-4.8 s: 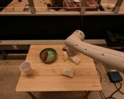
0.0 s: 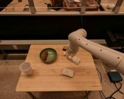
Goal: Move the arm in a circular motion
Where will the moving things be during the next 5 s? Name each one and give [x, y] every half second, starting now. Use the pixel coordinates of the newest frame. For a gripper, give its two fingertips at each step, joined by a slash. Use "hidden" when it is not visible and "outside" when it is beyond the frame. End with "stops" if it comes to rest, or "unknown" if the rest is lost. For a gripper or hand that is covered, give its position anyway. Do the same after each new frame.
robot's right gripper: [73, 56]/[66, 57] [87, 58]/[74, 58] [92, 66]/[77, 66] [81, 72]/[66, 73] [66, 70]/[53, 75] [59, 59]/[47, 64] [66, 55]/[54, 57] [78, 56]/[66, 57] [83, 57]/[71, 58] [78, 57]/[66, 59] [75, 60]/[61, 63]

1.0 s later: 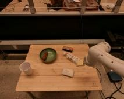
robot's right gripper: [92, 66]/[77, 66] [81, 72]/[66, 73] [66, 70]/[53, 75] [59, 59]/[47, 64] [66, 55]/[54, 57] [78, 56]/[66, 57] [83, 57]/[71, 58] [78, 57]/[66, 59] [75, 60]/[61, 63] [77, 60]/[64, 62] [89, 68]/[76, 68]

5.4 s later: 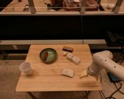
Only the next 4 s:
robot's right gripper: [95, 79]/[80, 78] [87, 81]/[73, 82] [72, 79]/[59, 85] [57, 72]/[44, 79] [50, 62]/[38, 69] [46, 59]/[32, 63] [54, 54]/[41, 57] [64, 52]/[52, 54] [69, 51]/[57, 52]

